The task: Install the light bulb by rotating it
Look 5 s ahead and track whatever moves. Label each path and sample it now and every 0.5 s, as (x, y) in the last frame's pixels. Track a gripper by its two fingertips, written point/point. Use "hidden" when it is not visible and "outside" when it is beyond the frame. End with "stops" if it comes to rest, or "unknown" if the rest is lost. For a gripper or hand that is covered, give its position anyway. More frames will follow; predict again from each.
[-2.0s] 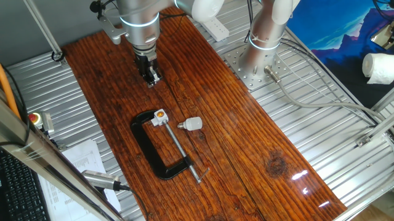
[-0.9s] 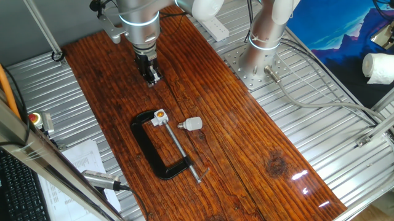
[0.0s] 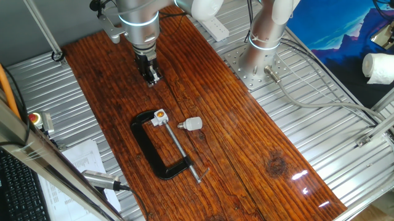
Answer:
gripper: (150, 84)/(150, 84) (150, 84)/(150, 84) (152, 87)/(152, 87) (157, 98)/(157, 98) (157, 99)/(157, 99) (158, 98)/(158, 98) (157, 98)/(157, 98) (166, 101)/(166, 101) (176, 112)/(172, 108) (175, 110)/(174, 108) (179, 112)/(173, 106)

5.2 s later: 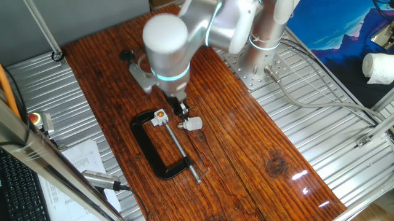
gripper: (182, 117)/(174, 107) (187, 122)/(178, 110) (189, 125)/(181, 112) (189, 123)/(182, 113) (195, 129)/(187, 116) (198, 132)/(188, 115) (198, 132)/(188, 115) (198, 131)/(188, 114) (198, 130)/(188, 113) (198, 132)/(188, 115) (198, 134)/(189, 116)

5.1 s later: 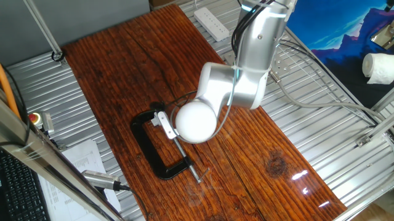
white light bulb: hidden hidden hidden hidden hidden hidden hidden (191, 124) (190, 123) (189, 116) (179, 106)
gripper: (197, 134)/(188, 116) (196, 132)/(187, 114) (195, 131)/(188, 118) (195, 131)/(188, 117) (196, 129)/(190, 116) (197, 129)/(191, 117) (198, 128)/(192, 117) (198, 128)/(192, 116) (198, 126)/(192, 115) (197, 118)/(190, 107) (190, 106)/(181, 97)

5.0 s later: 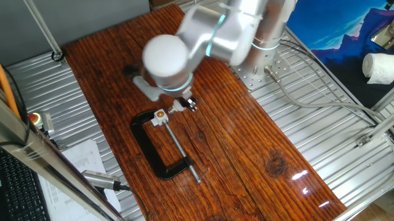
white light bulb: (179, 106) (169, 106) (166, 107) (164, 107) (164, 106) (163, 106) (162, 106) (161, 107) (161, 108) hidden hidden
gripper: (190, 106)/(181, 97) (179, 101)/(169, 94) (175, 102)/(163, 97) (173, 101)/(161, 97) (171, 99)/(160, 96) stops

